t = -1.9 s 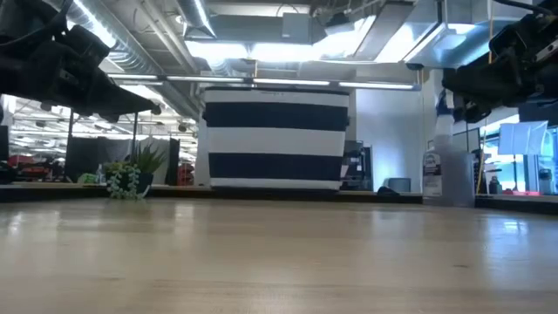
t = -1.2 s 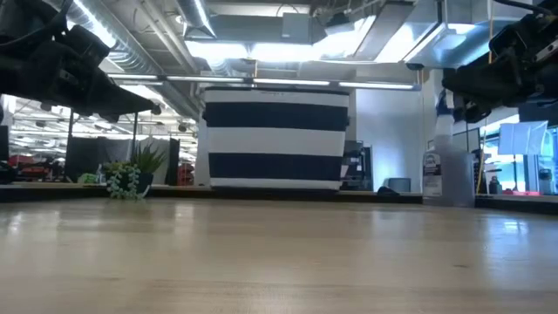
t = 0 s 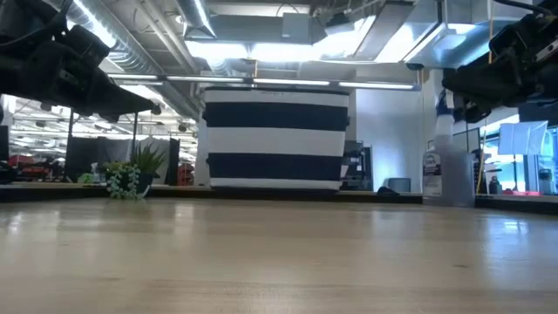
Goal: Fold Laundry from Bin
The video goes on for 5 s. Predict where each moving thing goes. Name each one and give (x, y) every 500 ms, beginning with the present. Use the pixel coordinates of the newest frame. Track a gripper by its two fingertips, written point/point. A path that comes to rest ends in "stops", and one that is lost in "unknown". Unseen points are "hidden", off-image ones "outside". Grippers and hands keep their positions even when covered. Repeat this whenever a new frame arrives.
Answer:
robot's left gripper: (150, 105)/(150, 105) (150, 105)/(150, 105) (150, 106)/(150, 106) (158, 70)/(158, 70) (157, 41)/(157, 41) (159, 33)/(159, 33) stops
robot's right gripper: (442, 75)/(440, 76) (442, 75)/(440, 76) (441, 59)/(439, 60) (443, 25)/(442, 27) (437, 28)/(436, 29) (430, 36)/(430, 37) (430, 39)/(429, 40) (430, 47)/(429, 48) (426, 50)/(425, 51) (359, 16)/(359, 17) (310, 5)/(310, 6)

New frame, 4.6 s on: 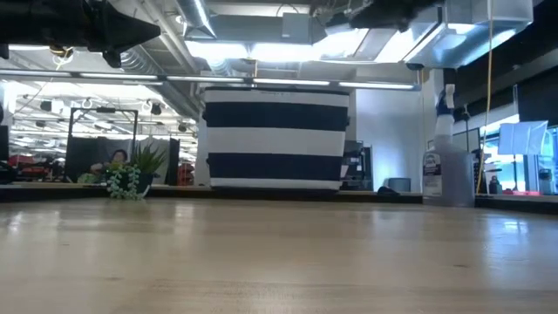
dark green shirt: hidden hidden hidden hidden hidden hidden hidden hidden (291, 83) (285, 60) (287, 65)
robot's right gripper: (344, 20)/(345, 21) (305, 1)/(305, 2) (291, 4)/(292, 4) (299, 26)/(300, 26) (310, 55)/(311, 55) (299, 89)/(310, 87) (302, 97)/(308, 96) (303, 51)/(303, 51) outside outside outside

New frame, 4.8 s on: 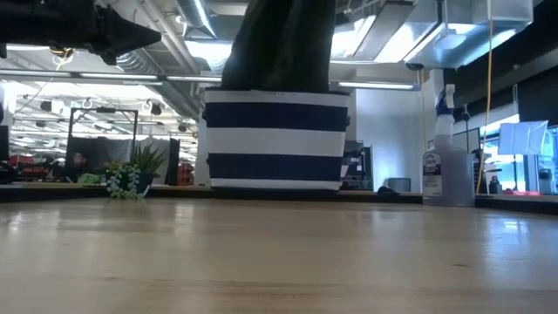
dark green shirt: (281, 51) (295, 87) (310, 124) (333, 152) (311, 154) (287, 152) (287, 152) (287, 152) (287, 152) (308, 133) (331, 129)
robot's left gripper: (160, 37)/(160, 37) (160, 36)/(160, 36) (159, 30)/(159, 30) (171, 60)/(171, 60) (179, 68)/(179, 68) (179, 67)/(179, 67) (179, 67)/(179, 67) (179, 67)/(179, 67) (179, 67)/(179, 67) (180, 71)/(180, 71) (182, 58)/(182, 58)
robot's right gripper: outside outside outside (481, 126)/(481, 126) (506, 55)/(486, 75) (350, 19)/(359, 23) (318, 40)/(328, 42) (316, 85)/(325, 86) (322, 86)/(322, 86) (320, 21)/(320, 21) outside

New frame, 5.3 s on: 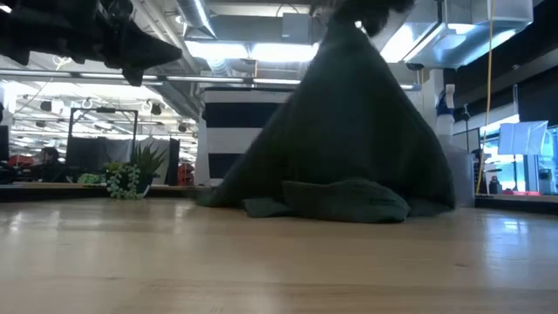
dark green shirt: (344, 146) (349, 180) (347, 185) (345, 191) (344, 194) (340, 188) (333, 178) (328, 167) (326, 162) stops
robot's left gripper: (180, 52)/(180, 52) (177, 84)/(177, 84) (184, 123)/(184, 123) (187, 125)/(187, 125) (191, 118)/(191, 118) (189, 107)/(189, 107) (202, 86)/(197, 78) (231, 88)/(224, 75) (246, 123)/(237, 108) (247, 141)/(235, 127) (265, 106)/(265, 106)
robot's right gripper: (333, 13)/(333, 13) (374, 106)/(371, 109) (364, 118)/(353, 123) (343, 110)/(341, 123) (345, 133)/(344, 146) (328, 145)/(327, 155) (296, 96)/(295, 96) (280, 58)/(280, 58) (287, 59)/(287, 59) (287, 59)/(287, 59) (300, 65)/(300, 65)

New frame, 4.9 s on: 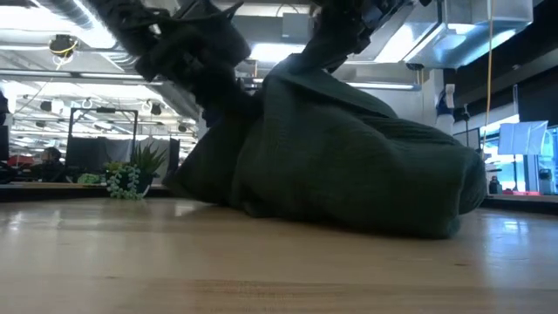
dark green shirt: (326, 161) (318, 177) (316, 181) (316, 181) (316, 179) (316, 176) (323, 158) (326, 117) (297, 93) (279, 87) (280, 83)
robot's left gripper: (262, 110)/(261, 110) (260, 116)/(260, 116) (257, 120)/(257, 120) (257, 120)/(257, 120) (258, 119)/(258, 119) (258, 119)/(258, 119) (279, 84)/(279, 84) outside outside outside outside
robot's right gripper: (289, 64)/(289, 64) (366, 47)/(361, 54) (427, 110)/(415, 130) (417, 161)/(415, 179) (409, 143)/(406, 170) (409, 178)/(405, 192) (391, 116)/(391, 117) (372, 4)/(372, 4) outside outside outside

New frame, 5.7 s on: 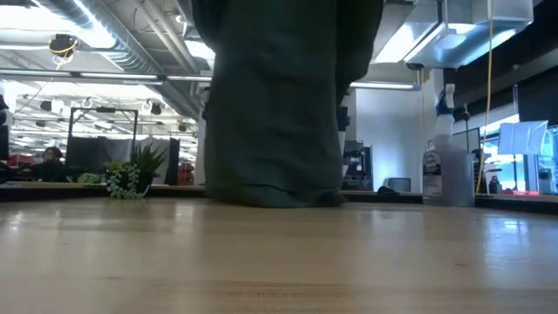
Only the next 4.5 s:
dark green shirt: (281, 77) (278, 78) (281, 86) (279, 147) (279, 202) (280, 208) (282, 215) (283, 221) stops
robot's left gripper: outside outside outside outside (138, 54)/(97, 37) (228, 117)/(218, 117) (237, 134)/(219, 129) (153, 84)/(104, 59) (241, 183)/(235, 188) (198, 208)/(195, 211)
robot's right gripper: outside outside outside (471, 12)/(470, 12) outside/(551, 81) (432, 128)/(421, 132) (495, 130)/(463, 144) outside (420, 152)/(408, 155) (411, 199)/(406, 197)

